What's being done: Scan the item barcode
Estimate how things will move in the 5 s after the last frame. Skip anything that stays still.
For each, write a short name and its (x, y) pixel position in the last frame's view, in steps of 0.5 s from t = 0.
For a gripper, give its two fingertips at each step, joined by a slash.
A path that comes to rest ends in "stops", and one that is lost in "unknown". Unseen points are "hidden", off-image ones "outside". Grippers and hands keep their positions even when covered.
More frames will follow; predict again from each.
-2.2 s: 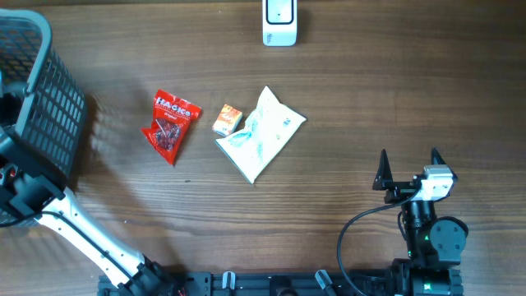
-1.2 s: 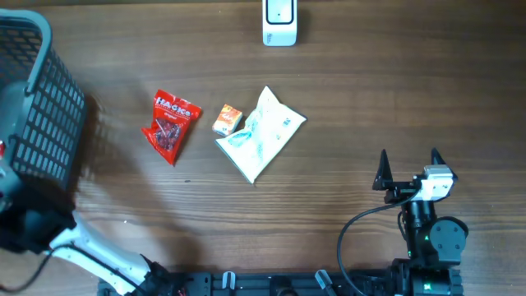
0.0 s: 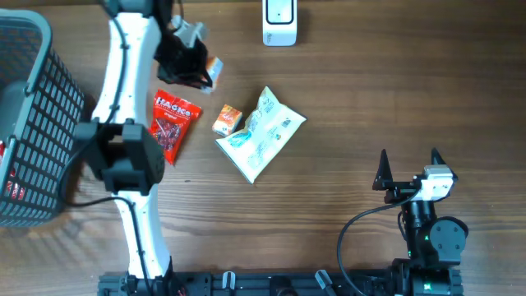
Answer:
small orange tissue pack: (211, 74) (209, 110) (201, 109) stops
robot's left gripper: (208, 86)/(209, 86) (198, 105)/(232, 104) (168, 92)/(205, 89) (0, 57)/(60, 38) outside outside/(0, 123) outside/(17, 149) outside/(34, 160) outside/(29, 167) (3, 199)/(37, 170) (13, 185)/(25, 174)

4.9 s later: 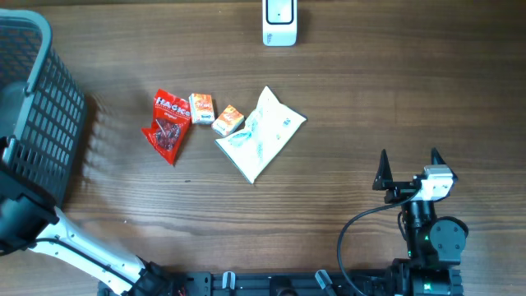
red stick sachet: hidden (8, 170) (8, 170) (11, 159) (13, 124) (18, 86) (118, 100) (218, 113) (222, 105) stops
robot's left gripper: (8, 187)/(28, 171) (5, 193)/(27, 174) (14, 190)/(24, 180) (25, 184)/(25, 184) (17, 125)/(17, 125) (14, 66)/(14, 66) (181, 85)/(181, 85) (206, 129)/(219, 128) (175, 110)/(214, 103) (146, 79)/(188, 66) outside

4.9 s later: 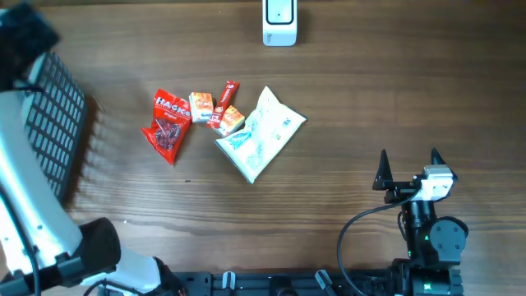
robot's left gripper: outside/(22, 33) outside outside/(3, 153) outside/(5, 151) outside/(3, 157) outside outside outside outside outside (13, 63)/(14, 60)

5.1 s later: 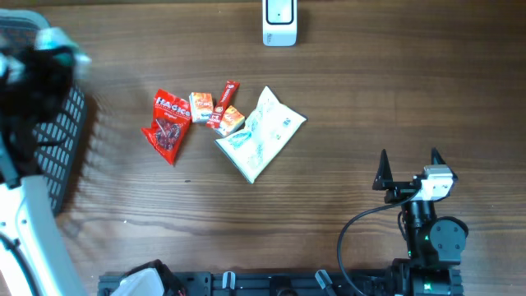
small teal tissue pack: (64, 48) (214, 119) (224, 137) (209, 146) (197, 154) stops
robot's left gripper: (79, 60)/(81, 57) (221, 118)/(224, 117) (197, 148)/(230, 137) (132, 108)/(173, 82) (7, 159)/(45, 108) (36, 189)/(71, 139) (39, 181)/(74, 132) (38, 179)/(73, 130) (38, 179)/(73, 129) (38, 178)/(73, 129) (99, 141)/(136, 111)
robot's right gripper: (385, 151)/(431, 149) (385, 151)/(431, 149) (385, 151)/(431, 149) (385, 151)/(431, 149) (385, 151)/(431, 149) (385, 151)/(431, 149) (385, 151)/(431, 149) (374, 153)/(401, 147) (362, 152)/(375, 152) (345, 128)/(374, 135) (328, 133)/(351, 147)

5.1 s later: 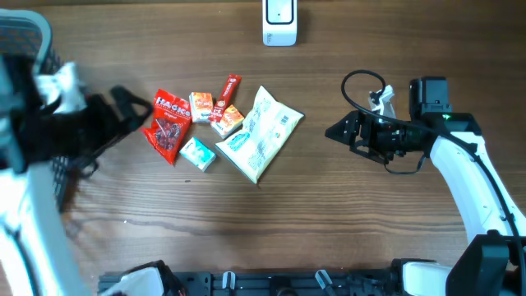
large white pouch: (260, 134) (260, 134) (260, 134) (263, 134) (266, 133) (267, 131) (271, 117) (275, 107) (278, 110) stops
robot's left gripper: (115, 137)/(152, 110) (184, 131)/(216, 118) (213, 139)/(241, 131) (226, 144)/(249, 138) (240, 148)/(258, 144) (252, 154)/(252, 154) (264, 129)/(264, 129) (263, 127)/(263, 127) (270, 132)/(270, 132) (273, 132)/(273, 132) (270, 128)/(270, 128)
robot's right gripper: (327, 133)/(350, 147) (327, 134)/(349, 147) (327, 133)/(349, 144) (327, 133)/(350, 144) (327, 132)/(350, 143) (329, 132)/(353, 143) (327, 124)/(349, 137) (319, 111)/(317, 123) (300, 112)/(296, 121) (281, 115)/(282, 119) (280, 112)/(282, 121)

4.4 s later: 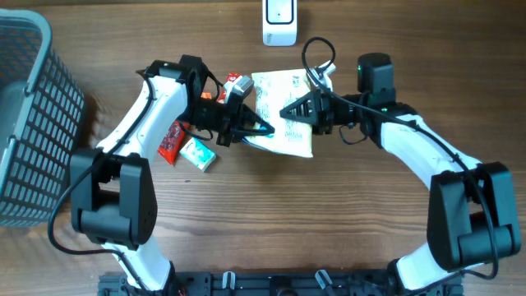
large white pouch: (280, 113) (279, 112) (279, 111) (278, 110) (264, 103) (253, 100) (263, 95) (290, 68) (295, 29) (278, 10) (290, 11)
robot's left gripper: (272, 133)/(273, 132) (271, 129)/(271, 129) (270, 127)/(270, 127) (264, 134)/(272, 122) (201, 113)/(207, 98) (166, 130)/(184, 108) (154, 136)/(179, 117) stops
robot's right gripper: (281, 114)/(282, 120) (280, 112)/(282, 120) (281, 114)/(282, 120) (281, 116)/(281, 117) (275, 107)/(275, 107) (254, 108)/(254, 108) (259, 106)/(259, 107) (304, 87)/(307, 87) (304, 59)/(306, 58) (291, 8)/(292, 7) (321, 12)/(322, 10)

